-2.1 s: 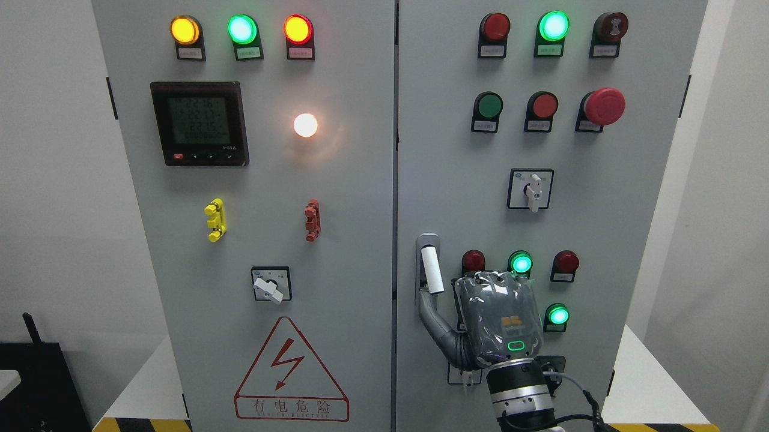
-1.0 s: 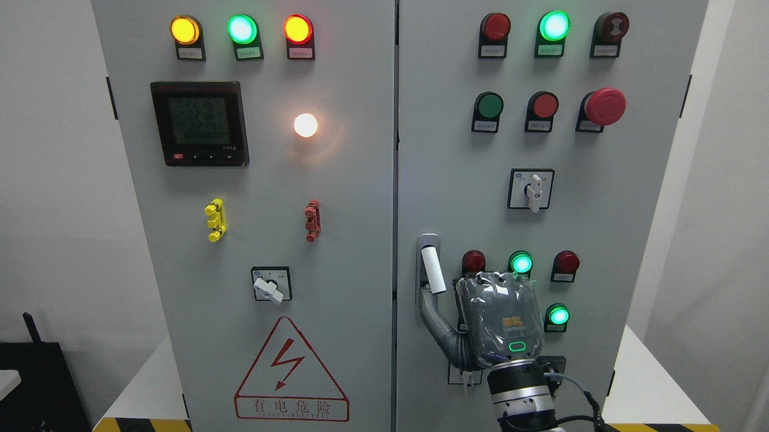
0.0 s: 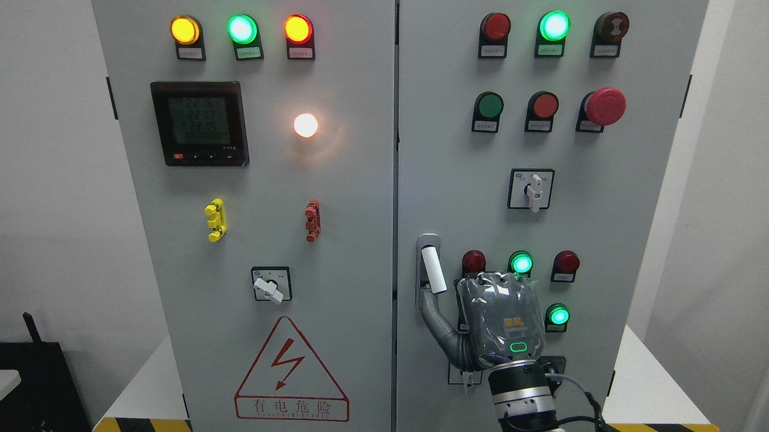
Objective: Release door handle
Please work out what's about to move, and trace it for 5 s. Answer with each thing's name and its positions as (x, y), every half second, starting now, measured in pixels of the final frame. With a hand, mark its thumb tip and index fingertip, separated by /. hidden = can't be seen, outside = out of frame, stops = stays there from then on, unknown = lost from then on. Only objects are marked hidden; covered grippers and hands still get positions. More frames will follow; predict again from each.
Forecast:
grey robot hand: (425, 289)/(465, 318) (428, 288)/(467, 318) (429, 288)/(469, 318) (431, 287)/(470, 317) (434, 287)/(472, 317) (435, 286)/(473, 317) (436, 286)/(474, 316) (439, 284)/(476, 315) (440, 283)/(478, 314) stops

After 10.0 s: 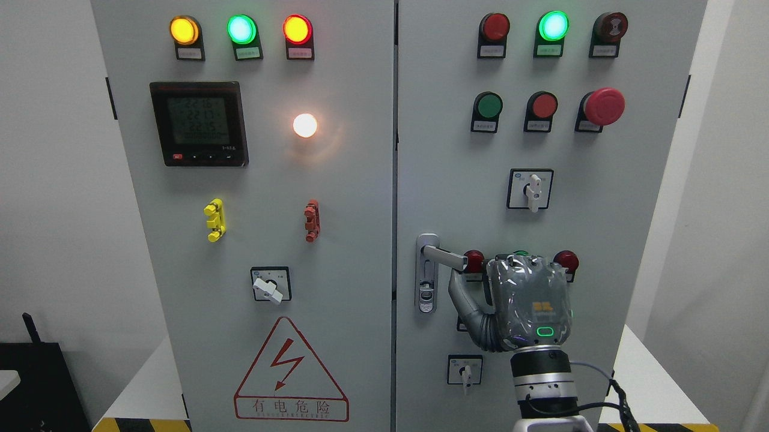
grey robot hand: (454, 270)/(490, 305) (455, 270)/(490, 305) (456, 269)/(492, 304) (456, 270)/(492, 305) (454, 277)/(490, 312) (452, 284)/(488, 320) (448, 307)/(486, 342) (452, 325)/(492, 359) (468, 334)/(508, 366) (492, 341)/(528, 371) (516, 348)/(549, 375)

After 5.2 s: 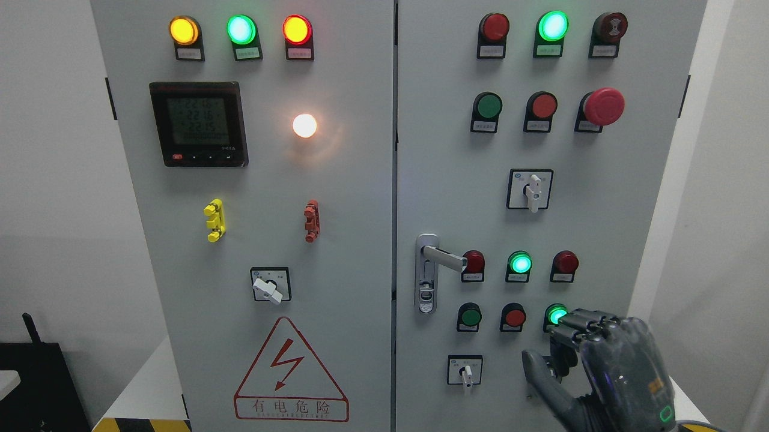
grey robot hand: (526, 352)/(558, 377) (573, 347)/(588, 347) (610, 338)/(596, 307) (624, 336)/(607, 293) (625, 339)/(609, 291) (629, 348)/(608, 293) (638, 350)/(612, 290) (651, 346)/(620, 281) (643, 339)/(617, 280) (618, 321)/(600, 265) (588, 292)/(578, 243)

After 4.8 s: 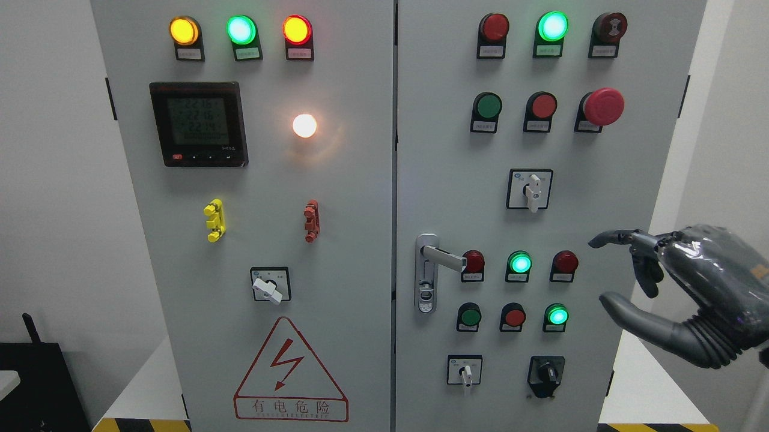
grey robot hand: (601, 296)/(589, 244) (568, 286)/(561, 242) (536, 275)/(535, 241) (508, 264)/(516, 241) (485, 259)/(497, 239) (476, 264)/(491, 247) (469, 264)/(486, 248) (465, 259)/(484, 246) (464, 253)/(482, 241) (458, 248)/(476, 235) (453, 249)/(471, 236)

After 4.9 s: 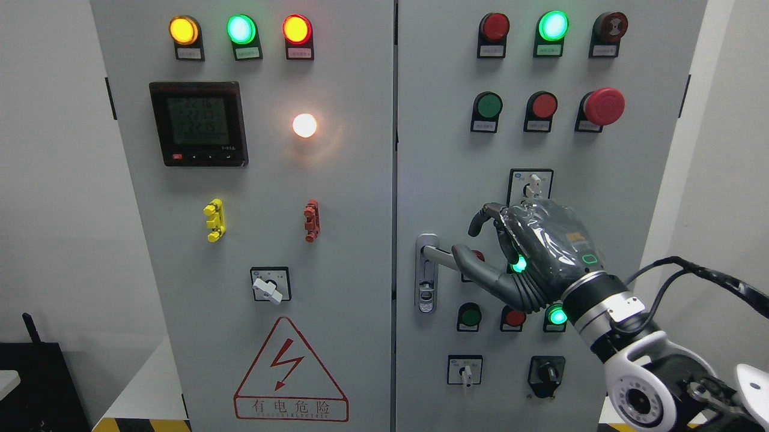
grey robot hand: (453, 247)/(471, 234) (452, 256)/(470, 242) (451, 256)/(469, 245) (447, 254)/(466, 245) (443, 255)/(463, 247) (441, 258)/(460, 251) stops

